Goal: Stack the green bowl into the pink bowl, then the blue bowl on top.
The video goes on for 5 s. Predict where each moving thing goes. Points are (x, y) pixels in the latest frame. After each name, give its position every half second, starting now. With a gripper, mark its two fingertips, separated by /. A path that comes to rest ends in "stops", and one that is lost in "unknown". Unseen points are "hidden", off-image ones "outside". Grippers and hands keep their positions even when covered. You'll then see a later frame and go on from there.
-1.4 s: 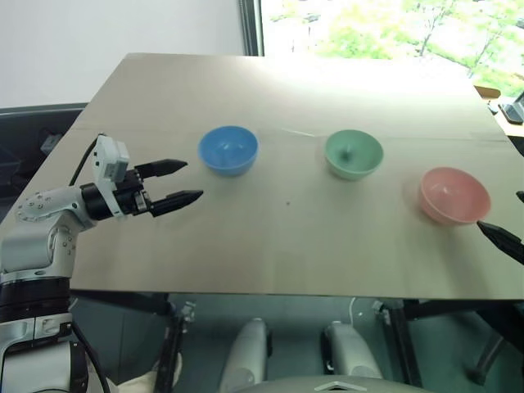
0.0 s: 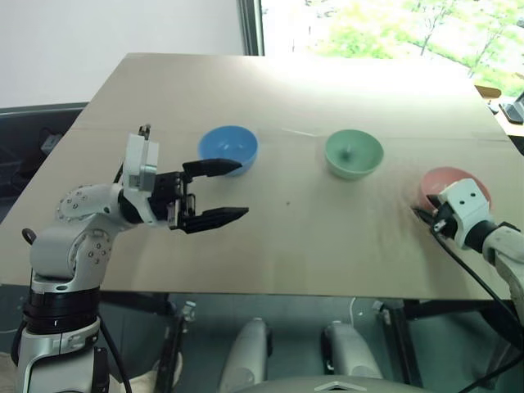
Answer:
pink bowl: (454, 196) (404, 200) (343, 206) (331, 207) (329, 206) (329, 206) (329, 206) (329, 206) (329, 206) (329, 202) (337, 205)
green bowl: (354, 155) (352, 154) (351, 154) (350, 154) (346, 150) (349, 147) (350, 148) (359, 140) (349, 150) (334, 186) (339, 199)
left gripper: (242, 165)/(249, 210) (244, 165)/(252, 209) (247, 166)/(254, 210) (247, 166)/(255, 210) (248, 167)/(259, 210) (244, 169)/(256, 212) (241, 169)/(254, 212) (237, 169)/(251, 212) (232, 186)/(242, 226) (228, 177)/(239, 218) (227, 165)/(238, 196)
right gripper: (427, 196)/(412, 208) (381, 207)/(373, 217) (326, 221)/(320, 235) (324, 155)/(308, 189) (368, 132)/(355, 163) (364, 136)/(356, 169) (362, 147)/(356, 174) (359, 160)/(355, 171) (354, 180)/(346, 189) (354, 166)/(345, 201) (364, 153)/(346, 192)

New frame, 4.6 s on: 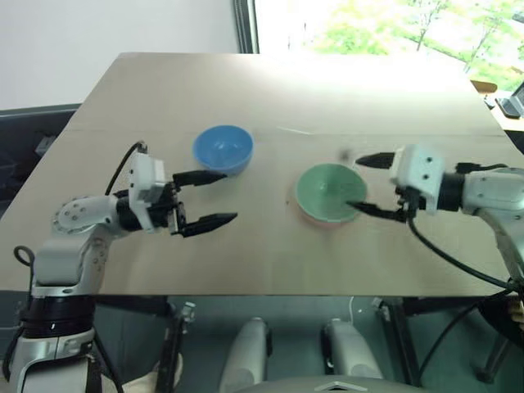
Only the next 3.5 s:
pink bowl: (329, 201) (336, 205) (335, 204) (337, 203) (337, 203) (337, 203) (337, 203) (341, 205)
green bowl: (331, 194) (339, 199) (336, 199) (337, 199) (338, 199) (339, 197) stops
blue bowl: (223, 150) (220, 145) (216, 139) (226, 132) (337, 156) (355, 186) (341, 192) (345, 194)
left gripper: (228, 174)/(238, 214) (227, 164)/(236, 193) (224, 160)/(228, 177) (235, 153)/(232, 160) (324, 179)/(324, 189) (343, 193)/(332, 207) (315, 130)/(313, 159) (232, 167)/(251, 200)
right gripper: (355, 161)/(345, 202) (364, 153)/(345, 192) (362, 155)/(341, 193) (367, 156)/(341, 192) (422, 190)/(387, 221) (461, 208)/(417, 237) (440, 193)/(401, 223) (448, 197)/(416, 228)

